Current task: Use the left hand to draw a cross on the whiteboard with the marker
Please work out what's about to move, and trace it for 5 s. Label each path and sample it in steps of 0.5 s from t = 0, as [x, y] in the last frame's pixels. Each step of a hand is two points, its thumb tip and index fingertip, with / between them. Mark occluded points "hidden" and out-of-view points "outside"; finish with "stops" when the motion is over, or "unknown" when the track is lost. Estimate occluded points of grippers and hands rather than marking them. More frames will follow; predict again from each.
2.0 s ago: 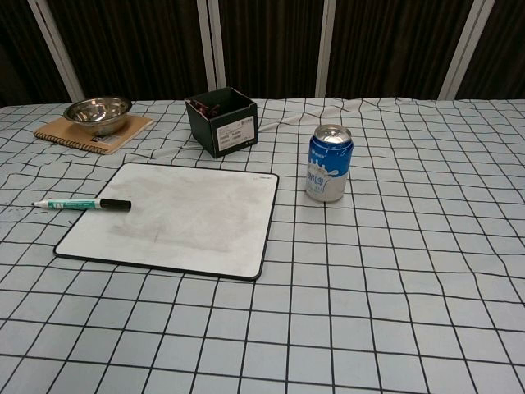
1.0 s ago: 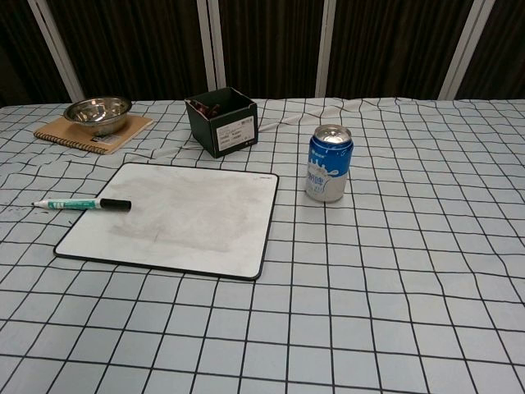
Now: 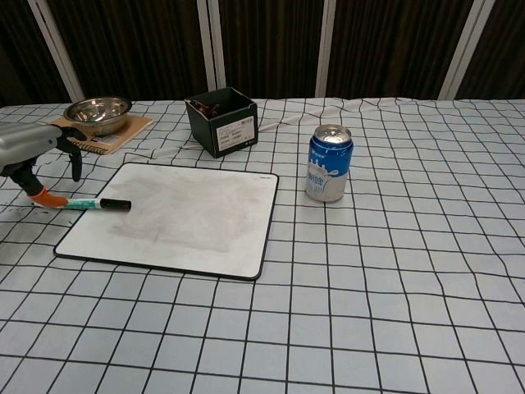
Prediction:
green and white marker with black cap: [84, 204] [86, 203] [98, 186] [139, 151] [197, 142] [227, 158] [222, 163] [197, 149] [181, 122] [198, 123] [214, 137]
left robot hand: [66, 202]/[76, 180] [82, 209]/[91, 191] [95, 194]/[102, 180] [137, 161]/[139, 144] [199, 151]/[196, 133] [228, 167]/[225, 149] [222, 172]/[220, 153] [197, 157]/[194, 141] [182, 130]/[179, 113] [198, 133]/[195, 115] [216, 146]/[213, 129]

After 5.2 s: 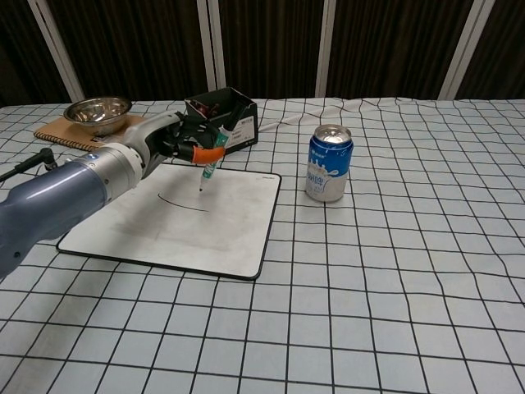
green and white marker with black cap: [221, 142] [224, 153] [213, 167] [181, 166] [159, 95] [207, 127] [224, 146] [233, 155] [235, 147] [224, 129] [162, 148]
left robot hand: [223, 151]/[220, 135] [226, 160]/[223, 143] [214, 174]/[211, 159] [182, 173]/[180, 157] [162, 104]/[156, 87] [208, 135]/[203, 119] [226, 153]/[222, 137] [234, 162]/[230, 147] [237, 155]/[233, 139] [225, 138]/[222, 121] [160, 156]/[162, 139]

